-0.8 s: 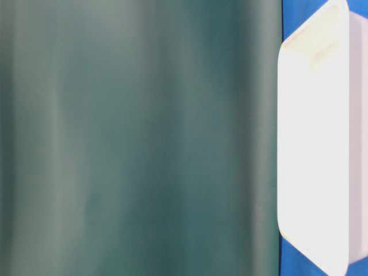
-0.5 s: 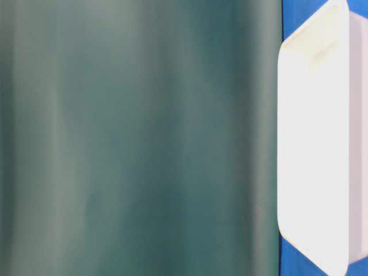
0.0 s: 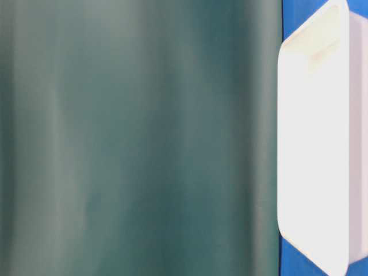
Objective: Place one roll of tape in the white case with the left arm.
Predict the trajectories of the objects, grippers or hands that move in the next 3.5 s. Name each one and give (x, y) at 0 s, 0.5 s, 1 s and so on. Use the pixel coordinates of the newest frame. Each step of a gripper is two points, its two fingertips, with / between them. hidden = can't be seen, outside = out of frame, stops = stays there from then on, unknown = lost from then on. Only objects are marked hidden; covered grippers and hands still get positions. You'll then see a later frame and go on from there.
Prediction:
red tape roll: hidden hidden hidden hidden (367, 124) (282, 133) (313, 145) (330, 143)
black and white robot gripper: outside (257, 198)/(246, 167) outside outside outside (304, 129)/(295, 133) (331, 139)/(323, 142) (317, 138)/(311, 141)

